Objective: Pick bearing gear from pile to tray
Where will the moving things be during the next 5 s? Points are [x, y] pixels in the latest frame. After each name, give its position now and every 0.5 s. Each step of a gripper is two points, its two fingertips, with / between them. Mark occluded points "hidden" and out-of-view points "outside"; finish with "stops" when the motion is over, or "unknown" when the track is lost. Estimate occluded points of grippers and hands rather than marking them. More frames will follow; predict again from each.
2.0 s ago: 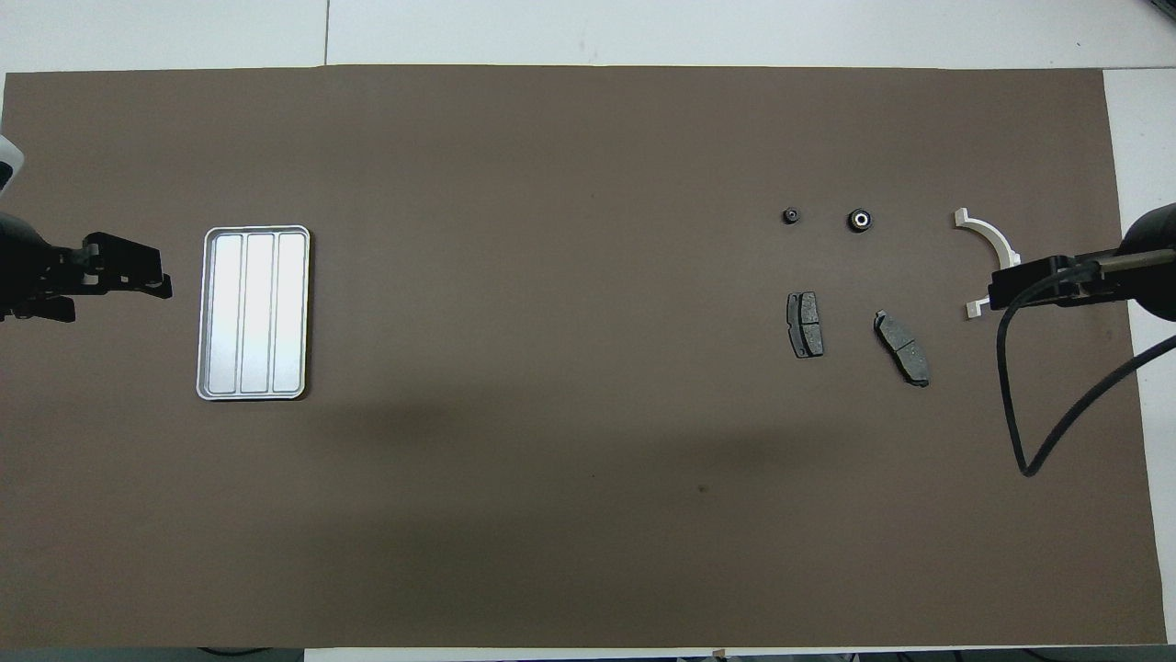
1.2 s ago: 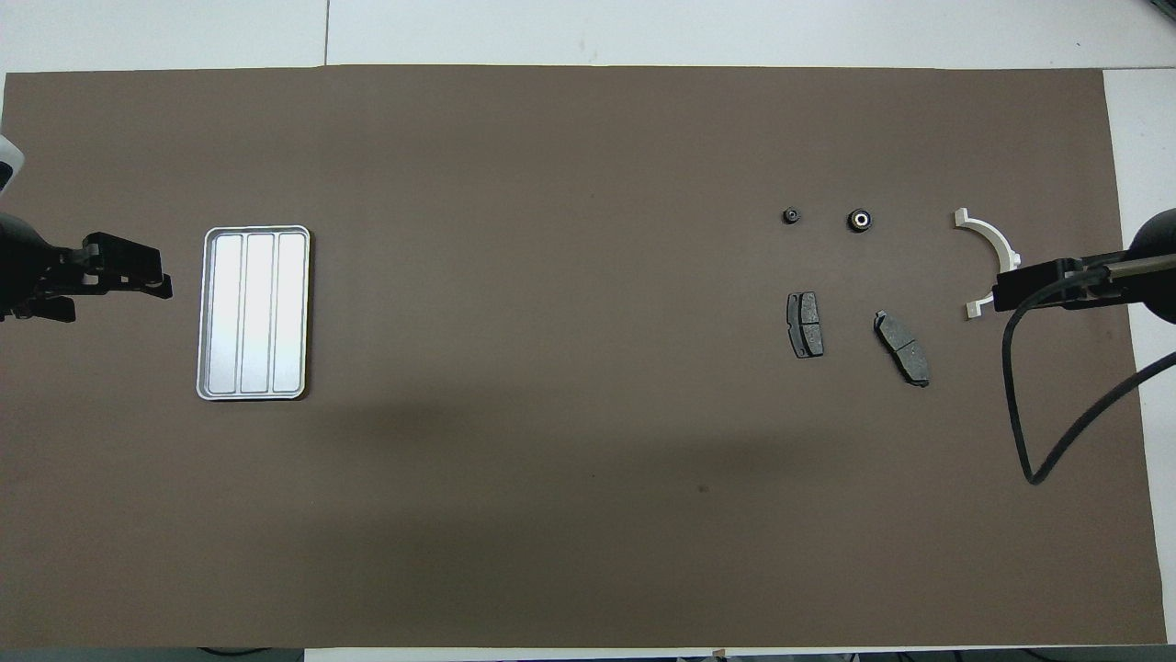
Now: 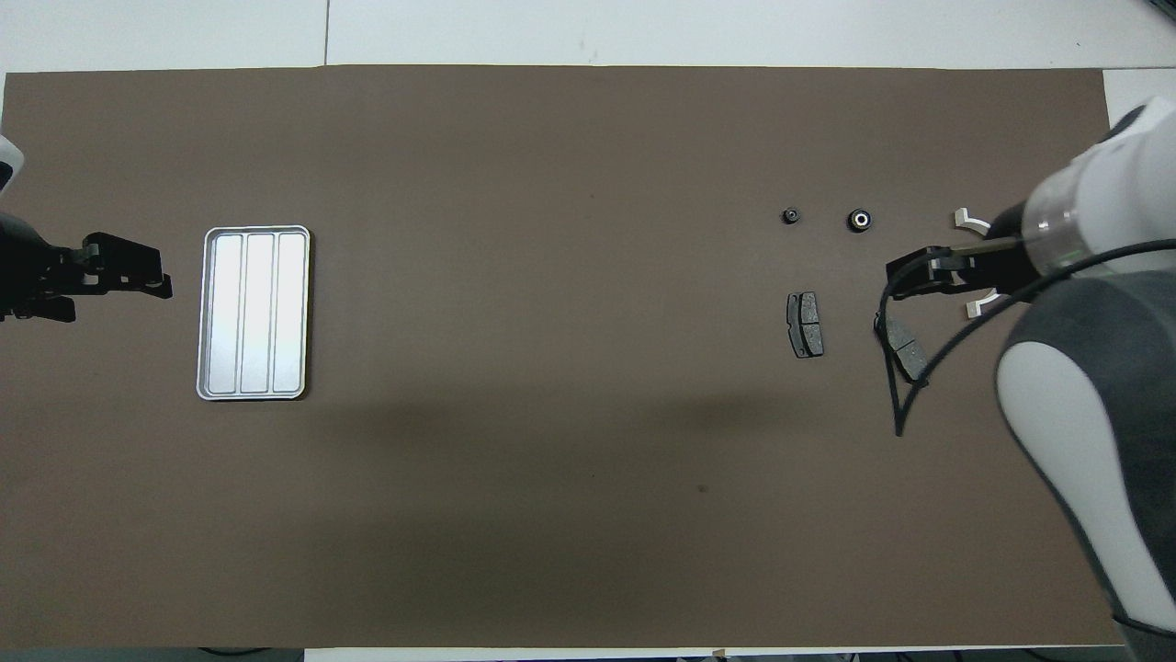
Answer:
robot's right gripper: [982, 280]/[888, 285] [860, 254]/[788, 250] [832, 245]/[767, 239] [828, 234]/[765, 229] [826, 226]/[769, 220] [820, 222]/[772, 214] [802, 217]/[780, 213] [804, 215]/[788, 212] [833, 211]/[815, 207] [771, 241]/[749, 236] [584, 303]/[566, 292]

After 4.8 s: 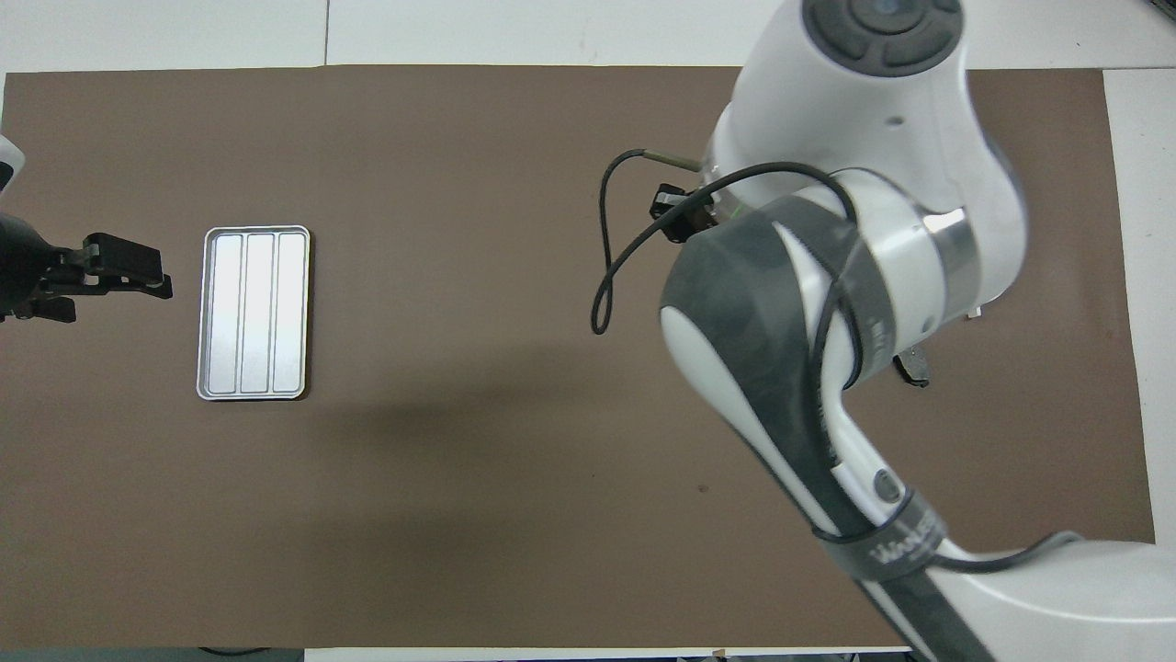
robot's left gripper: [160, 286]/[68, 309] [160, 286]/[68, 309] [160, 286]/[68, 309] [160, 286]/[68, 309] [160, 286]/[68, 309] [163, 286]/[70, 309] [213, 284]/[123, 309] [457, 278]/[387, 304] [534, 289]/[477, 320] [548, 319]/[498, 344] [543, 317]/[498, 340]
robot's right gripper: [656, 280]/[636, 270] [550, 318]/[534, 307] [534, 326]/[520, 316] [533, 331]/[520, 322] [553, 333]/[520, 311] [635, 272]/[572, 233] [881, 176]/[797, 173] [950, 179]/[874, 180] [925, 202]/[857, 203] [901, 206]/[838, 207] [893, 211]/[831, 211]

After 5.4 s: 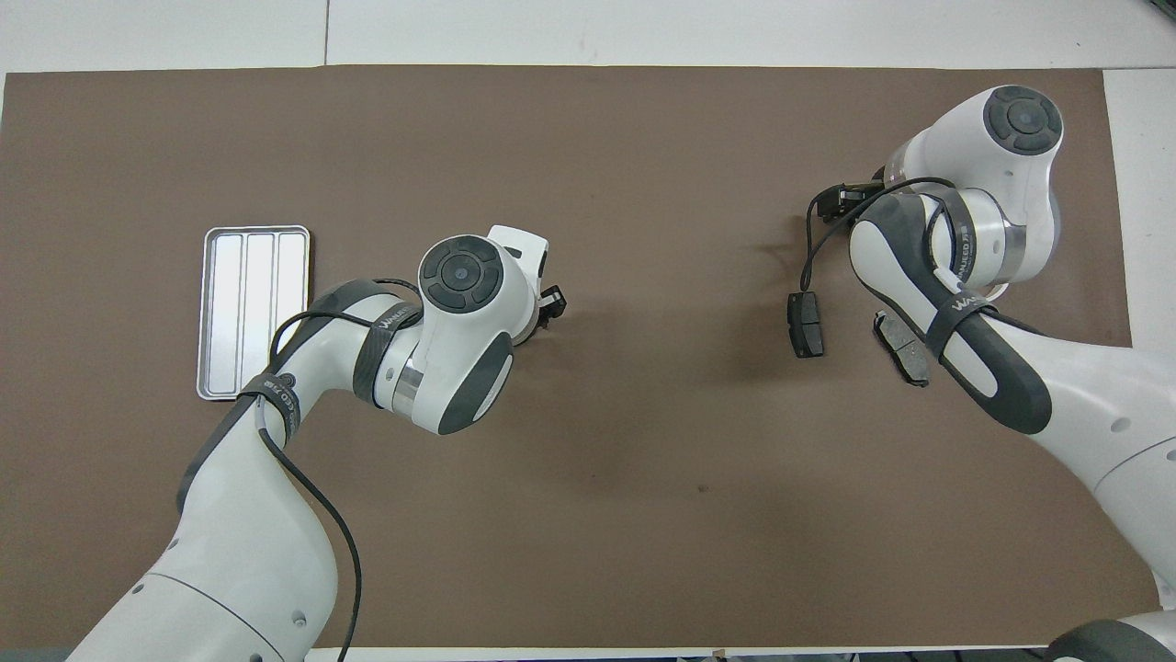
small black bearing gear: hidden hidden [345, 311] [256, 330] [255, 348] [256, 356] [255, 357] [255, 357] [255, 357] [255, 357] hidden
larger black bearing gear with silver hub: hidden hidden hidden hidden [887, 234] [747, 288] hidden hidden hidden hidden hidden
robot's left gripper: [537, 318]/[502, 337] [513, 324]/[499, 332] [341, 307]/[324, 312] [256, 330]/[240, 331] [260, 347]/[244, 348] [256, 353]/[239, 353] [260, 355]/[238, 356] [258, 324]/[192, 328] [285, 298]/[216, 305] [357, 298]/[288, 312] [417, 299]/[351, 317]
robot's right gripper: [889, 215]/[828, 215] [880, 215]/[839, 215] [873, 214]/[850, 214] [891, 223]/[867, 223] [908, 225]/[876, 227] [716, 299]/[683, 289] [574, 328]/[550, 313] [551, 340]/[532, 327] [556, 334]/[537, 321] [565, 341]/[533, 319] [614, 295]/[560, 255]

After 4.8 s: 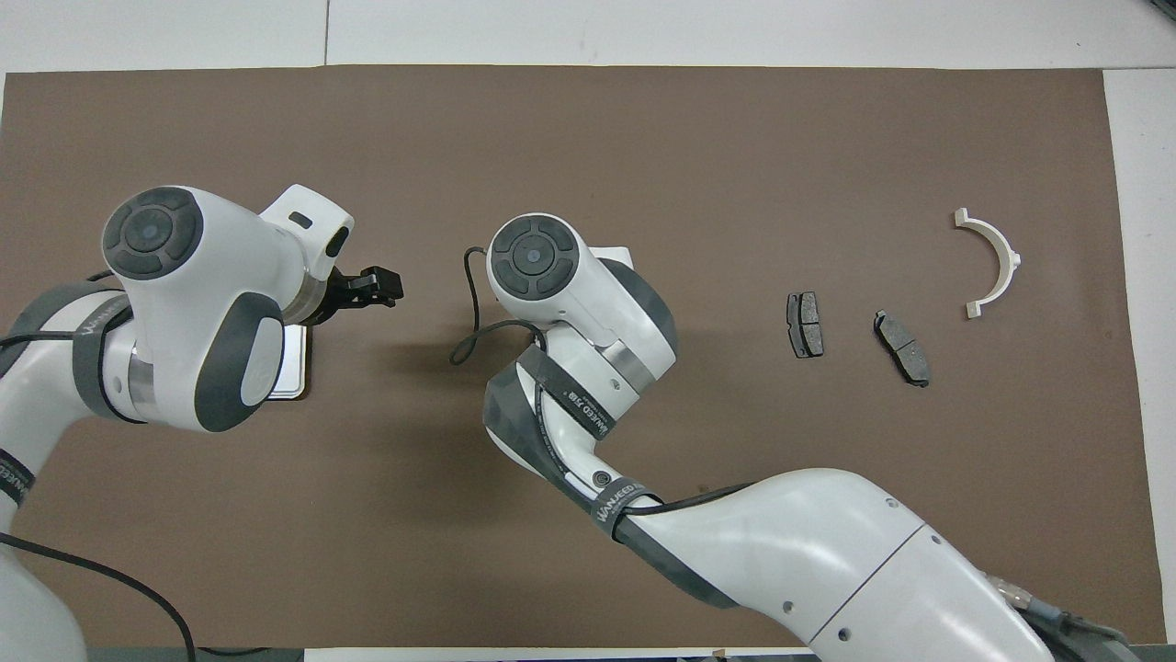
larger black bearing gear with silver hub: hidden [540, 338] [540, 338] hidden hidden hidden [423, 281] [319, 270] [265, 284] [257, 291] [255, 294]
robot's left gripper: [391, 295]/[324, 313] [478, 294]/[415, 318] [562, 296]/[509, 323] [561, 313]/[514, 335] [562, 325]/[521, 344] [545, 331]/[524, 341] [399, 265]/[375, 273] [278, 257]/[253, 263] [272, 279]/[249, 285] [258, 286]/[234, 288] [263, 290]/[239, 293]
robot's right gripper: [588, 326]/[536, 287] [681, 251]/[621, 216] [769, 221]/[700, 202] [891, 196]/[813, 197] [1030, 226]/[939, 238] [1115, 271]/[1010, 286] [1130, 315]/[1024, 328] [1128, 309]/[1022, 323] [1129, 287]/[1022, 301] stops

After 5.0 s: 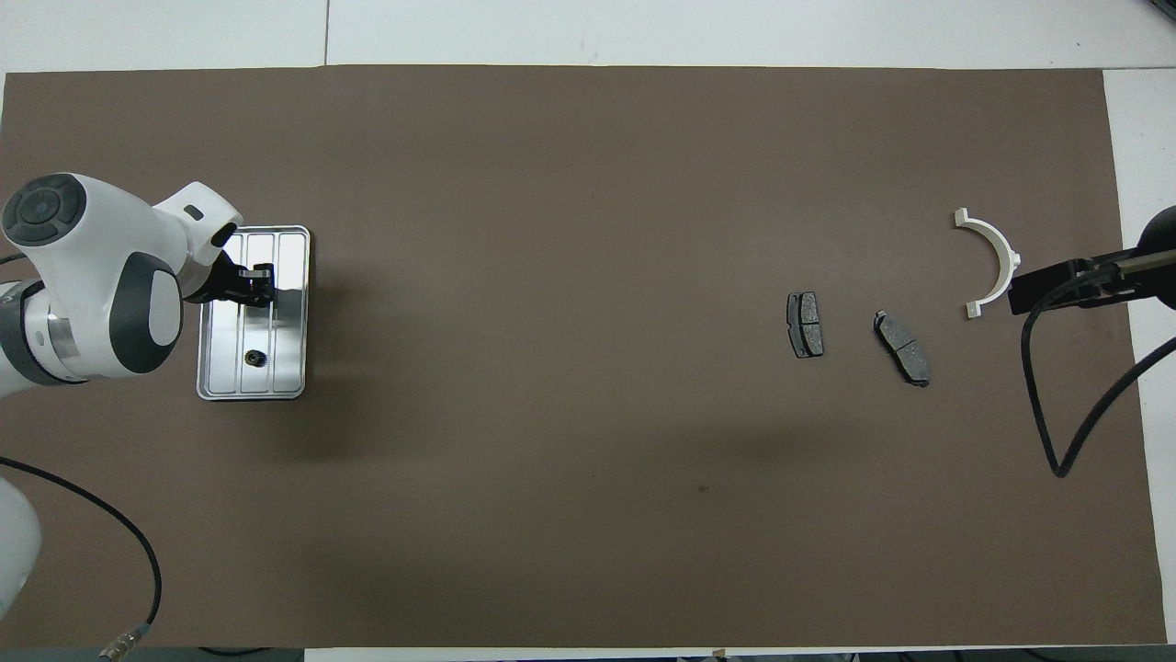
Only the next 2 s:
robot's left gripper: [263, 290]/[240, 293] [262, 280]/[202, 286] [182, 302]/[98, 311] [168, 305]/[79, 315] [164, 302]/[74, 311]

